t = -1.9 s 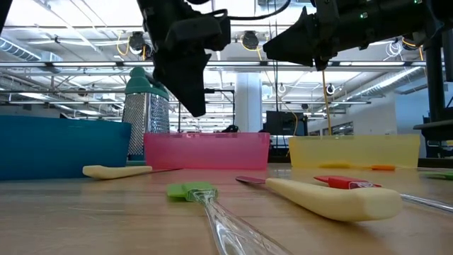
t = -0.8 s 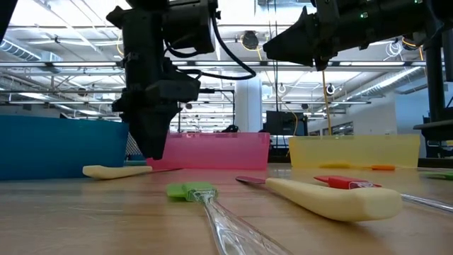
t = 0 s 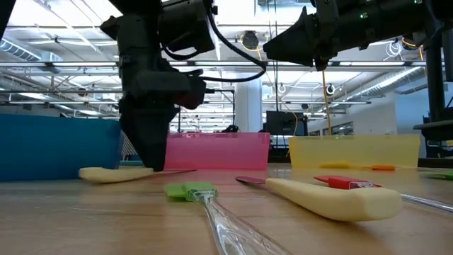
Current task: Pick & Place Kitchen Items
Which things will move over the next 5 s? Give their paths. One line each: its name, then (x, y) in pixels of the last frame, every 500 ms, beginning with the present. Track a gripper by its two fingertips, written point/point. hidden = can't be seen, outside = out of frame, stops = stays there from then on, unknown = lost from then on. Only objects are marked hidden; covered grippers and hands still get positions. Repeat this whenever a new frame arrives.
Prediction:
knife with cream handle: (131, 174) (125, 174) (113, 176) (99, 178) (99, 178) (99, 178) (99, 178) (129, 162) (160, 146) (190, 130) (202, 119)
knife with cream handle: (322, 198) (322, 198) (322, 198) (322, 198) (322, 198) (322, 198) (322, 198) (319, 189) (315, 180) (311, 171) (318, 176)
robot's left gripper: (157, 172)/(162, 170) (170, 167)/(171, 165) (147, 169)/(146, 170) (128, 164)/(129, 166) (119, 172)/(121, 172) (122, 174)/(124, 174) (133, 146)/(131, 144) (108, 187)/(103, 192) (139, 182)/(138, 183) (194, 131)/(194, 132) (216, 97)/(216, 99)

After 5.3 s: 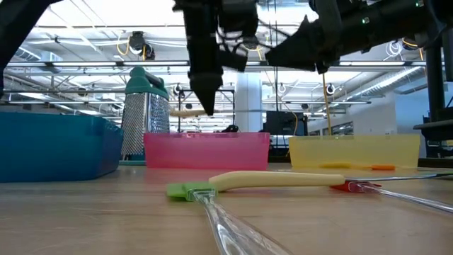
robot's left gripper: (211, 112)/(211, 114) (201, 144)/(200, 146) (199, 146)/(198, 148) (198, 144)/(198, 148) (195, 133)/(196, 135) (211, 80)/(213, 80) (228, 44)/(231, 43) (248, 78)/(251, 76) (266, 50)/(269, 47) (265, 47)/(268, 42) (253, 4)/outside
robot's right gripper: (267, 54)/(270, 59) (273, 74)/(275, 78) (290, 90)/(281, 95) (304, 90)/(285, 99) (312, 81)/(291, 92) (322, 135)/(299, 141) (326, 157)/(302, 159) (327, 159)/(303, 159) (304, 141)/(286, 142) (294, 112)/(281, 120) (314, 134)/(297, 139)

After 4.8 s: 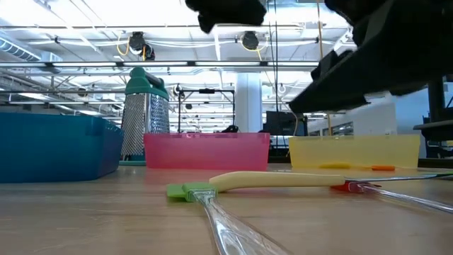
knife with cream handle: (322, 180) (322, 180) (304, 172) (274, 146) (245, 110) (216, 74) (211, 119) hidden hidden hidden hidden
robot's left gripper: (263, 23)/(265, 16) (242, 11)/(244, 3) (216, 33)/(219, 26) (194, 31)/(198, 21) (194, 25)/(198, 15) (199, 28)/(203, 20) (202, 36)/(205, 30) stops
robot's right gripper: (311, 96)/(295, 107) (317, 171)/(302, 169) (294, 185)/(290, 181) (263, 116)/(262, 115) (235, 48)/(236, 48) (222, 71)/(223, 71) (215, 131)/(216, 131) (219, 141)/(222, 140) (215, 132)/(219, 132) (236, 85)/(237, 87) (297, 112)/(296, 113)

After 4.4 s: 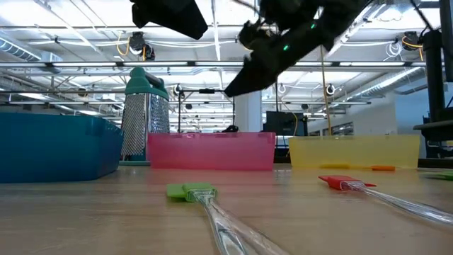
yellow plastic bin: (355, 152) (355, 152) (355, 152) (354, 152) (352, 152) (352, 150) (356, 135) (350, 142) (344, 152) stops
robot's right gripper: (226, 92)/(228, 94) (284, 105)/(284, 106) (340, 142)/(338, 140) (367, 159)/(369, 154) (372, 164)/(375, 160) (378, 166)/(378, 166) (365, 161)/(365, 161) (356, 149)/(356, 148) (372, 152)/(374, 150) (389, 154)/(397, 153) (388, 169)/(396, 168)

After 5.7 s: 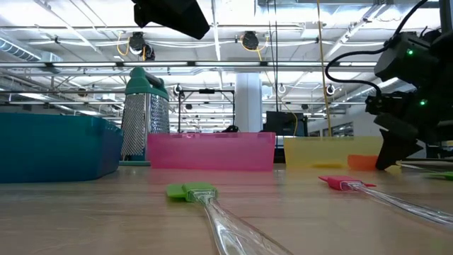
orange spatula with clear handle: (394, 164) (371, 136) (348, 107) (325, 78) (334, 105) (343, 131) (348, 147) hidden hidden hidden hidden
robot's left gripper: (205, 36)/(209, 30) (205, 36)/(209, 30) (205, 36)/(209, 30) (205, 36)/(210, 30) (206, 35)/(210, 30) (206, 36)/(210, 31) (206, 37)/(210, 31) (206, 37)/(210, 31) (210, 32)/(215, 25) (209, 19)/(209, 7) (203, 76)/(191, 70)
robot's right gripper: (397, 172)/(398, 172) (380, 160)/(380, 160) (355, 132)/(355, 132) (311, 64)/(311, 64) (330, 110)/(330, 110) (334, 135)/(335, 135) (328, 133)/(332, 130) (315, 98)/(319, 98) (317, 60)/(313, 70) (335, 52)/(324, 68) (329, 58)/(318, 74)

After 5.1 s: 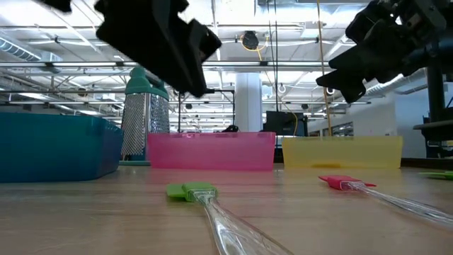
green spatula with clear handle: (223, 220) (223, 220) (225, 219) (244, 212) (285, 199) (302, 192) (303, 188) (297, 185) (296, 179) (299, 176) (300, 176)
red spatula with clear handle: (386, 198) (386, 198) (386, 198) (386, 198) (386, 198) (386, 198) (386, 198) (386, 198) (379, 196) (339, 188) (290, 188)
robot's left gripper: (204, 92)/(190, 87) (224, 134)/(197, 137) (216, 192)/(163, 209) (203, 199)/(180, 203) (211, 194)/(201, 194) (213, 186)/(205, 188) (216, 184)/(206, 188) (224, 178)/(219, 182) (232, 171)/(230, 175) (255, 158)/(254, 161) (258, 160)/(249, 169)
robot's right gripper: (328, 59)/(318, 75) (329, 62)/(318, 78) (328, 60)/(317, 76) (327, 60)/(317, 76) (327, 59)/(316, 75) (327, 59)/(316, 75) (330, 85)/(322, 101) (329, 109)/(318, 134) (341, 145)/(328, 167) (336, 157)/(326, 174) (335, 158)/(325, 174)

